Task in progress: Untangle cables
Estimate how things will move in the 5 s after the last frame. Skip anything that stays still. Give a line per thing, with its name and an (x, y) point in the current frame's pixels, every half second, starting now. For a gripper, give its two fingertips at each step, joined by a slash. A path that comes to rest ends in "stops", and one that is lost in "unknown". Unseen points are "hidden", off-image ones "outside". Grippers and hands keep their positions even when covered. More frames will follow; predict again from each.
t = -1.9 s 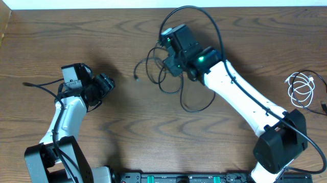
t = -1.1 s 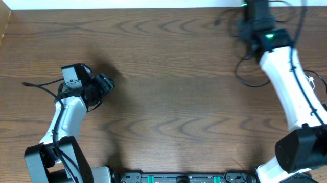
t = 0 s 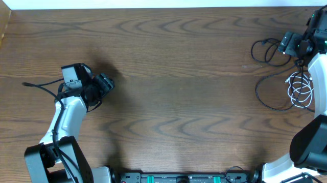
robot's left gripper: (100, 90)/(112, 80) (100, 90)/(112, 79) (100, 90)/(112, 80) (100, 90)/(112, 79) (98, 91)/(114, 78) (98, 91)/(114, 78) (98, 91)/(114, 78) (98, 91)/(114, 78) (98, 91)/(114, 78) (94, 85)/(111, 72) (88, 78)/(107, 66)
robot's right gripper: (286, 43)/(314, 52) (280, 53)/(306, 63) (280, 70)/(303, 80) (282, 44)/(305, 54) (276, 44)/(298, 55) stops

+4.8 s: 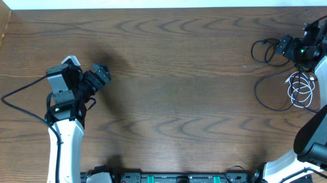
robot's left gripper: (88, 78)/(107, 66) (88, 85)/(108, 72) (98, 86)/(120, 81) (102, 110)/(123, 105) (99, 115)/(121, 109) (93, 105)/(119, 104) stops

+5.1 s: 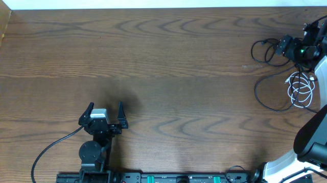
robot's right gripper: (276, 44)/(298, 55) (279, 37)/(303, 47) (268, 26)/(299, 29) (248, 51)/(281, 48) (257, 78)/(294, 73) (259, 95)/(298, 90) (247, 98)/(282, 93) (238, 105)/(267, 99) stops

